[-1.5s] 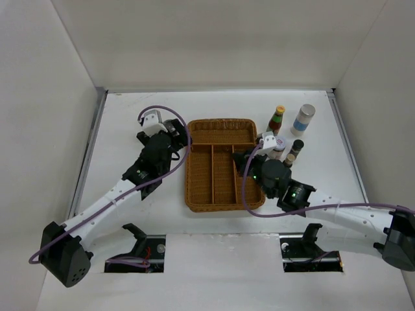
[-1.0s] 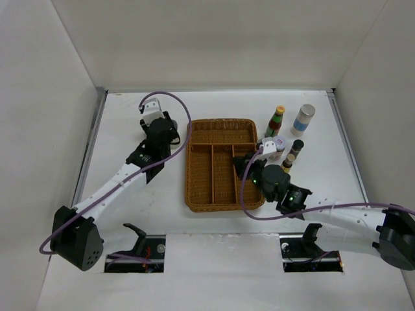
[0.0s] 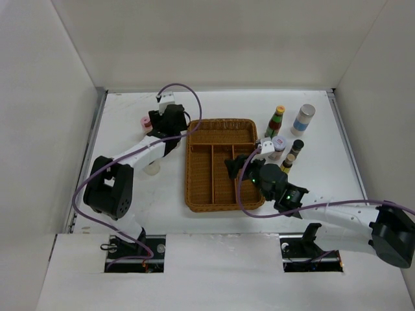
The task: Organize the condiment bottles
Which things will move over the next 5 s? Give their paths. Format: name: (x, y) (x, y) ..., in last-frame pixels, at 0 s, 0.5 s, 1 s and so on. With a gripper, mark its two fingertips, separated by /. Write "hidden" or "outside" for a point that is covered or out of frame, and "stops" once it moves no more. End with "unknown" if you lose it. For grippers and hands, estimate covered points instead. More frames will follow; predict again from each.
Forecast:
salt grinder with dark round top: (173, 133) (173, 133) (173, 133) (172, 124) (194, 125) (202, 128) stops
white bottle with black cap: (150, 163) (150, 163) (150, 163) (150, 163) (150, 163) (150, 163) (150, 163) (150, 163) (150, 163) hidden (201, 153)
robot's left gripper: (160, 125)/(177, 121) (161, 124)/(177, 121) (162, 125)/(176, 122) (158, 120)/(173, 117) (187, 107)/(203, 106) (192, 117)/(211, 116) (153, 119)/(177, 112) (135, 160)/(157, 151) (141, 159)/(154, 153) (170, 138)/(185, 135) (193, 145)/(208, 145)
robot's right gripper: (225, 160)/(240, 156) (226, 158)/(241, 155) (226, 158)/(242, 154) (228, 157)/(243, 154) (234, 156)/(249, 153) stops

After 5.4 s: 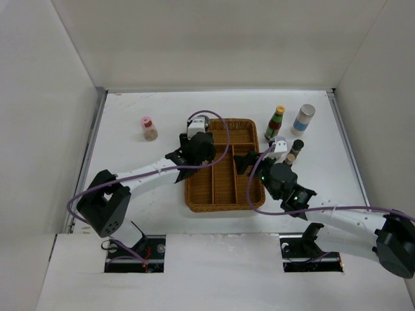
pink-capped spice bottle: (149, 128) (149, 128) (149, 128) (151, 131) (160, 132) (182, 158) (197, 176) stops
small yellow-label bottle: (285, 167) (285, 167) (285, 167) (285, 167) (285, 167) (285, 167) (285, 167) (285, 167) (285, 167) (284, 166) (247, 142)
robot's left gripper: (194, 148)/(209, 148) (170, 126)/(193, 120) (141, 124)/(159, 115) (142, 123)/(151, 118) (149, 126)/(161, 122) (183, 152)/(195, 153) (194, 167)/(205, 170) (186, 153)/(208, 157) (160, 147)/(181, 143) (159, 149)/(179, 144) (156, 152)/(175, 145)
robot's right gripper: (234, 155)/(250, 154) (235, 155)/(251, 153) (234, 155)/(250, 154) (234, 156)/(250, 154) (235, 156)/(250, 154) (243, 153)/(245, 153) (253, 149)/(269, 149) (282, 151)/(301, 157) (284, 153)/(299, 158) (286, 155)/(293, 158) (245, 113)/(252, 114)

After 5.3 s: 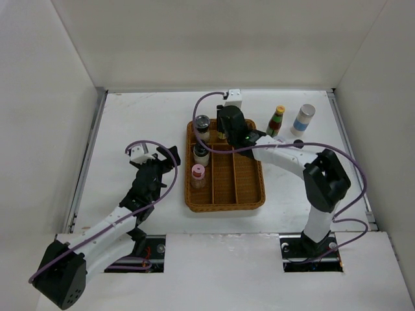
short jar with white lid: (276, 148) (276, 148) (276, 148) (276, 148) (276, 148) hidden hidden hidden hidden (238, 133) (238, 133)
robot's right gripper: (221, 117)/(228, 116) (218, 121)/(226, 120) (232, 109)/(247, 109) (273, 132)/(289, 137) (272, 138)/(289, 142) (269, 140)/(284, 143) (241, 120)/(257, 121) (232, 128)/(247, 128) (244, 107)/(262, 109) (275, 104)/(292, 110) (276, 105)/(284, 107)

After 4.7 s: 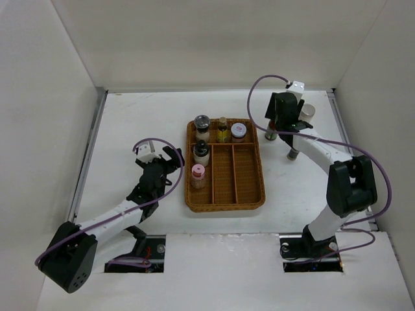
red sauce bottle with yellow cap: (275, 123) (275, 123) (275, 123) (264, 123) (233, 146) (225, 149) (222, 151) stops
robot's right gripper: (273, 109)/(289, 113) (276, 105)/(286, 107) (276, 108)/(284, 109) (267, 102)/(277, 103) (225, 125)/(234, 123) (216, 135)/(224, 133) (215, 133)/(233, 129) (296, 121)/(307, 127) (292, 140)/(309, 148) (290, 139)/(299, 143) (243, 158)/(254, 156)

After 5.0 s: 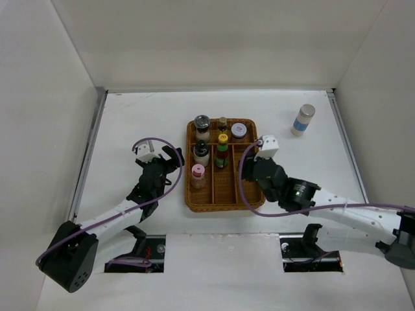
blue-label shaker with silver lid: (303, 120) (303, 120) (303, 120) (303, 120) hidden (303, 120) (298, 120) (271, 125) (250, 144) (244, 151) (244, 152)
robot's left gripper: (161, 155)/(179, 148) (160, 154)/(178, 147) (160, 155)/(178, 148) (160, 155)/(178, 148) (161, 155)/(179, 148) (162, 156)/(180, 149) (162, 156)/(180, 149) (155, 155)/(174, 146) (148, 157)/(168, 146) (148, 160)/(168, 148) (150, 155)/(170, 143)
robot's right gripper: (240, 160)/(251, 159) (217, 173)/(227, 170) (214, 178)/(227, 173) (239, 148)/(255, 148) (296, 110)/(316, 118) (297, 102)/(316, 109) (300, 110)/(313, 115) (265, 117)/(281, 119) (243, 142)/(258, 141) (237, 144)/(254, 142) (251, 130)/(274, 132)

